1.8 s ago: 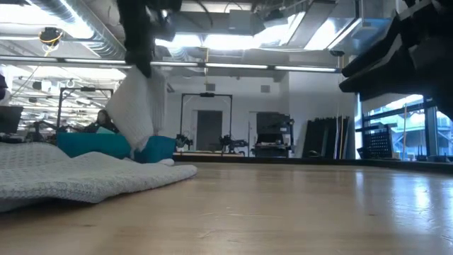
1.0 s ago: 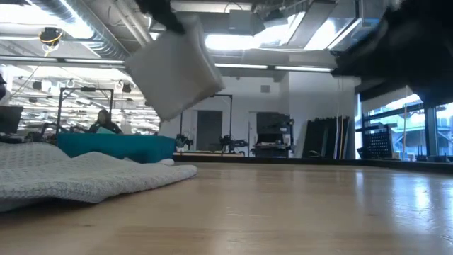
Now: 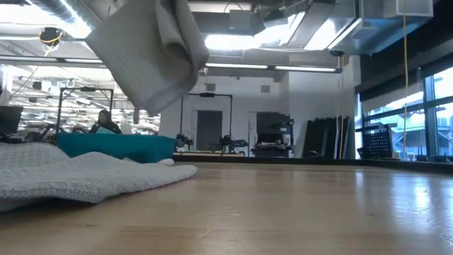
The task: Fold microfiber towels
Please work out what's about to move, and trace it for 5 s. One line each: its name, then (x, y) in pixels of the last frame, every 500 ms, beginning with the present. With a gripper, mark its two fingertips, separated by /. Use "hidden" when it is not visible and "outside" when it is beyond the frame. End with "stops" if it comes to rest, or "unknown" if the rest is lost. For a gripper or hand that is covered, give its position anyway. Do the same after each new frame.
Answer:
folded light gray towel: (149, 47) (148, 50) (147, 53) (150, 56) (154, 60) (158, 64) (191, 89) (231, 118) (261, 142) (250, 145) (242, 146)
robot's left gripper: outside outside outside (158, 1)/(158, 1) (157, 2)/(157, 2) (154, 14)/(154, 14) outside (229, 92)/(229, 92) (233, 131)/(233, 131) (219, 138)/(219, 138) (205, 142)/(205, 142)
robot's right gripper: outside outside/(188, 10) (151, 16)/(182, 30) (159, 54)/(186, 56) (170, 62)/(181, 61) (186, 68)/(187, 68) (262, 37)/(262, 38) (306, 84)/(306, 84) (303, 141)/(303, 141) (274, 128)/(274, 127) (258, 147)/(258, 146)

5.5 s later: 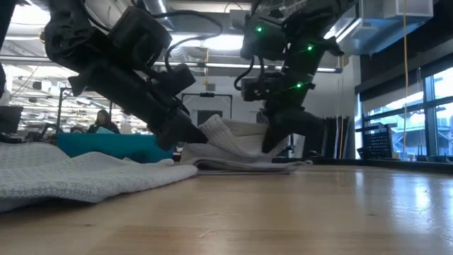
folded light gray towel: (239, 147) (241, 146) (243, 146) (251, 148) (262, 152) (271, 155) (280, 157) (286, 159) stops
robot's left gripper: (205, 142)/(205, 142) (204, 138)/(204, 138) (202, 137)/(203, 140) (196, 140)/(196, 146) (207, 140)/(206, 145) (190, 147)/(190, 153) (194, 146)/(194, 152) (196, 113)/(191, 118) (219, 144)/(215, 152) (218, 149)/(215, 157) (218, 141)/(216, 149)
robot's right gripper: (265, 152)/(265, 150) (272, 150)/(271, 149) (275, 147)/(274, 146) (288, 152)/(284, 148) (286, 138)/(281, 138) (301, 122)/(293, 129) (261, 88)/(250, 96) (304, 128)/(295, 131) (309, 131)/(299, 133) stops

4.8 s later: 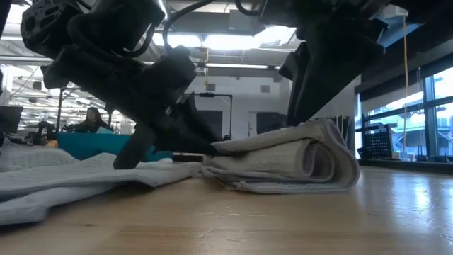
folded light gray towel: (286, 160) (286, 162) (258, 160) (246, 163) (243, 163) (243, 163) (239, 163) (219, 163) (208, 162) (193, 153) (179, 138)
robot's left gripper: (218, 144)/(215, 152) (217, 141)/(216, 143) (207, 124)/(207, 125) (192, 142)/(192, 142) (194, 136)/(193, 140) (186, 129)/(185, 133) (190, 129)/(189, 132) (191, 129)/(190, 132) (194, 126)/(194, 129) (167, 70)/(168, 73) (150, 33)/(151, 34)
robot's right gripper: (302, 121)/(294, 125) (312, 135)/(303, 138) (312, 138)/(303, 139) (276, 124)/(271, 124) (266, 146)/(270, 150) (250, 130)/(269, 151) (242, 151)/(265, 180) (212, 155)/(233, 185) (214, 173)/(222, 182) (196, 153)/(197, 153) (178, 76)/(178, 76)

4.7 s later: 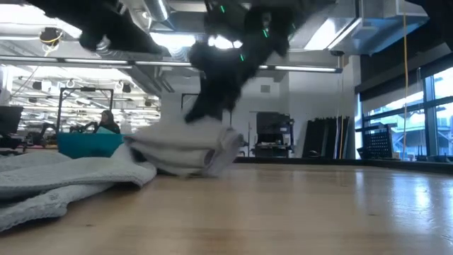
folded light gray towel: (184, 147) (176, 133) (167, 119) (159, 105) (165, 98) (162, 93) (165, 96) (170, 103) (167, 81) (166, 81) (175, 91)
robot's left gripper: (162, 51)/(162, 52) (138, 15)/(139, 15) outside (133, 27)/(139, 24) (158, 65)/(160, 50) (161, 64)/(160, 45) (164, 75)/(163, 55) (166, 83)/(165, 67) (160, 67)/(159, 53) (166, 64)/(164, 50) (172, 76)/(171, 61)
robot's right gripper: (188, 122)/(188, 122) (177, 69)/(177, 69) (159, 81)/(159, 81) (167, 82)/(166, 82) (166, 66)/(165, 66) (167, 70)/(166, 70) (174, 75)/(172, 75) (176, 81)/(175, 81) (174, 64)/(173, 63) (172, 61)/(171, 60) (177, 68)/(176, 67)

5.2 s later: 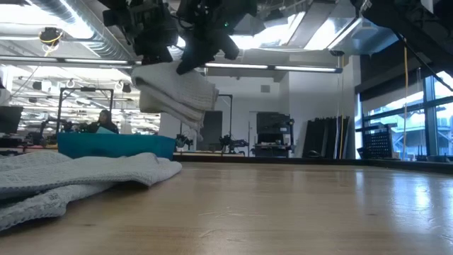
folded light gray towel: (176, 93) (178, 94) (175, 89) (161, 96) (145, 94) (140, 82) (138, 87) (137, 105) (140, 114) (134, 119) (126, 122)
robot's left gripper: (172, 79)/(171, 64) (172, 88)/(171, 82) (165, 82)/(165, 80) (149, 90)/(149, 89) (137, 85)/(136, 84) (133, 70)/(133, 69) (123, 77)/(123, 77) (125, 101)/(124, 101) (124, 113)/(124, 113) (117, 114)/(116, 115) (112, 113)/(111, 114)
robot's right gripper: (179, 70)/(178, 70) (175, 67)/(174, 67) (178, 70)/(177, 69) (171, 80)/(170, 79) (163, 80)/(163, 82) (154, 88)/(157, 88) (159, 88)/(159, 88) (165, 103)/(165, 102) (168, 109)/(168, 109) (164, 115)/(164, 115) (164, 118)/(164, 117)

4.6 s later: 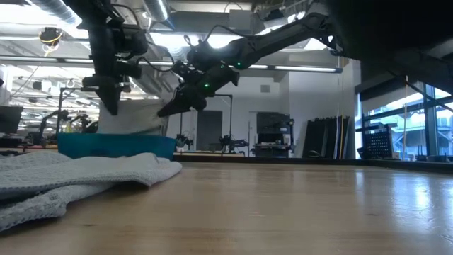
folded light gray towel: (132, 120) (124, 122) (117, 125) (116, 125) (119, 124) stops
robot's left gripper: (112, 114)/(111, 115) (108, 113)/(108, 114) (102, 115)/(102, 116) (97, 117)/(96, 117) (100, 117)/(100, 117) (105, 116)/(105, 116) (105, 116)/(105, 116) (104, 116)/(105, 116) (95, 117)/(95, 117) (98, 116)/(98, 116) (105, 115)/(104, 117)
robot's right gripper: (163, 115)/(163, 114) (164, 119)/(164, 118) (161, 113)/(161, 110) (156, 111)/(155, 108) (142, 43)/(146, 47) (138, 79)/(149, 82) (135, 102)/(146, 106) (118, 119)/(126, 123) (135, 106)/(143, 110) (135, 103)/(143, 105) (128, 103)/(135, 107)

